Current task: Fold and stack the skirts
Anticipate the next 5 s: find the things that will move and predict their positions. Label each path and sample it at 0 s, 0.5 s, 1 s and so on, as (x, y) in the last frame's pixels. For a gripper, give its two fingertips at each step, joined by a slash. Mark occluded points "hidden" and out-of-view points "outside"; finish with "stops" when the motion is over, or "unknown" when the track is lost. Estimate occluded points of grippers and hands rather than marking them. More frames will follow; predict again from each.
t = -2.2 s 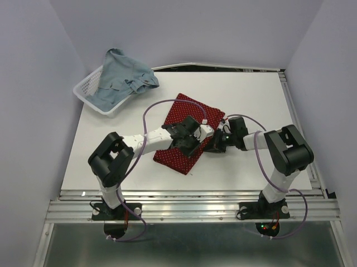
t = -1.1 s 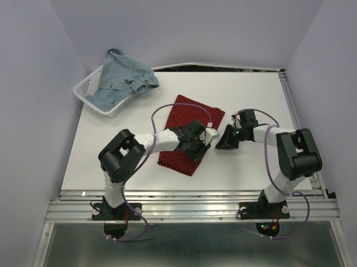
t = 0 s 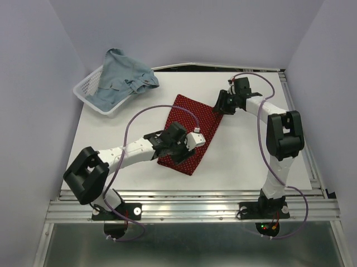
red polka-dot skirt: (190, 133) (191, 133) (191, 133) (192, 132) (193, 132) (195, 133) (195, 133) (195, 133) (195, 134) (197, 134) (199, 130)
robot's left gripper: (182, 153)/(186, 161) (188, 161)/(191, 168) (189, 161)/(192, 167) (189, 161)/(192, 167) (190, 161)/(192, 167) (188, 160)/(191, 167) (190, 161)/(194, 168) (192, 168)/(192, 168) (196, 167)/(196, 167) (200, 168)/(202, 175) (192, 136)/(200, 154)
robot's right gripper: (212, 111)/(219, 113) (215, 110)/(221, 111) (215, 111)/(220, 113) (218, 108)/(218, 108) (224, 110)/(224, 110) (226, 115)/(226, 115) (226, 114)/(226, 114) (226, 114)/(226, 114) (226, 114)/(226, 114) (225, 113)/(225, 113) (214, 104)/(228, 105)

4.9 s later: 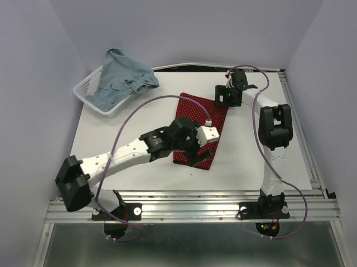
robot's left gripper: (198, 142)/(205, 159) (177, 136)/(183, 143) (178, 150)/(181, 152) (178, 141)/(183, 152) (181, 143)/(184, 155) (190, 152)/(189, 168) (190, 152)/(190, 165) (192, 152)/(191, 161) (190, 152)/(191, 160) (188, 158)/(188, 159) (187, 168)/(187, 169)
robot's right gripper: (215, 105)/(229, 106) (202, 124)/(208, 127) (204, 135)/(208, 136) (213, 145)/(220, 149) (209, 160)/(215, 164) (209, 162)/(209, 162) (204, 156)/(204, 156) (204, 153)/(204, 153) (204, 152)/(204, 152) (209, 147)/(216, 158) (217, 94)/(227, 96)

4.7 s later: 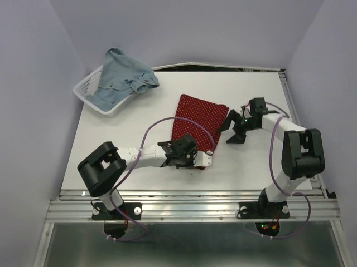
red polka-dot skirt: (198, 130) (196, 139) (193, 144) (191, 150) (191, 150) (191, 148) (193, 144) stops
robot's left gripper: (187, 161)/(187, 162) (186, 169)/(186, 170) (187, 165)/(187, 166) (189, 149)/(189, 150) (189, 137)/(189, 138) (189, 138)/(189, 139) (194, 129)/(194, 130) (195, 123)/(194, 130) (194, 116)/(195, 125) (178, 121)/(183, 125) (183, 128)/(187, 129)
robot's right gripper: (216, 133)/(225, 143) (213, 98)/(221, 97) (196, 121)/(199, 120) (192, 133)/(194, 132) (189, 138)/(192, 135) (197, 117)/(200, 115) (195, 127)/(195, 127) (194, 127)/(194, 127) (197, 116)/(199, 115) (207, 107)/(210, 107) (196, 150)/(199, 151)

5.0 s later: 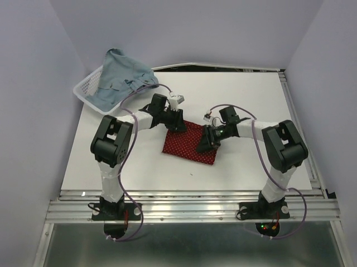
red polka-dot skirt: (192, 141) (197, 131) (201, 132) (221, 129) (245, 126) (265, 123) (267, 123) stops
light blue denim skirt: (120, 80) (120, 80) (120, 80) (120, 80) (120, 80) (120, 80) (120, 80) (120, 80) (120, 80) (124, 80) (116, 52)
robot's left gripper: (183, 128)/(187, 129) (179, 115)/(188, 119) (149, 85)/(166, 94) (147, 103)/(163, 111) (147, 106)/(163, 113) (146, 108)/(162, 115) (126, 79)/(143, 84) (124, 80)/(138, 83) (132, 83)/(143, 87) (133, 75)/(137, 76) (107, 18)/(111, 19)
robot's right gripper: (196, 150)/(199, 151) (208, 135)/(212, 134) (205, 122)/(217, 118) (202, 134)/(215, 128) (254, 127)/(268, 128) (261, 128)/(275, 128) (260, 126)/(277, 124) (240, 112)/(256, 109) (239, 113)/(255, 111) (239, 111)/(255, 110) (237, 110)/(252, 109)

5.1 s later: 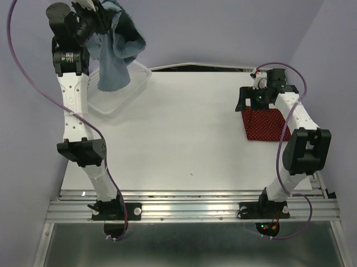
light blue denim skirt: (114, 45) (178, 100) (181, 115) (184, 131) (185, 138) (185, 137) (193, 130) (196, 132) (193, 140) (193, 143) (192, 145)
robot's left gripper: (109, 10)/(114, 11) (166, 58)/(169, 60) (182, 112)/(184, 113) (164, 105)/(172, 108) (151, 106)/(159, 109) (148, 119)/(156, 120) (154, 124)/(158, 125) (167, 127)/(172, 129) (146, 153)/(146, 153) (154, 120)/(158, 127) (175, 117)/(175, 124)
robot's right gripper: (236, 110)/(251, 109) (228, 107)/(239, 107) (222, 128)/(231, 124) (202, 141)/(211, 132) (192, 136)/(199, 123) (189, 120)/(189, 120) (209, 83)/(209, 83) (219, 98)/(219, 98) (227, 107)/(227, 107) (221, 121)/(221, 121) (220, 120)/(220, 120)

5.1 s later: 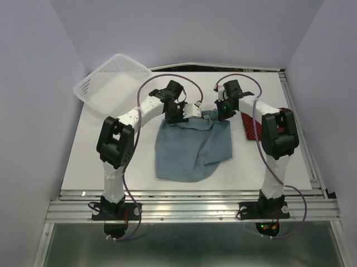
light blue denim skirt: (192, 145) (192, 145) (192, 143) (193, 137) (192, 138) (189, 141) (189, 140) (189, 141) (195, 134) stops
robot's left gripper: (176, 117)/(176, 124) (177, 124)/(176, 130) (177, 124)/(177, 124) (166, 102)/(166, 102) (160, 112)/(160, 112) (154, 113)/(154, 116) (141, 94)/(147, 104) (146, 113)/(154, 118) (150, 110)/(159, 112) (163, 99)/(171, 102) (169, 101)/(169, 101)
robot's right gripper: (219, 120)/(219, 120) (220, 118)/(220, 118) (222, 118)/(222, 118) (228, 103)/(228, 103) (220, 113)/(228, 111) (215, 103)/(223, 102) (206, 102)/(210, 104) (208, 105)/(208, 105) (225, 98)/(225, 98) (224, 103)/(224, 103) (218, 98)/(222, 102)

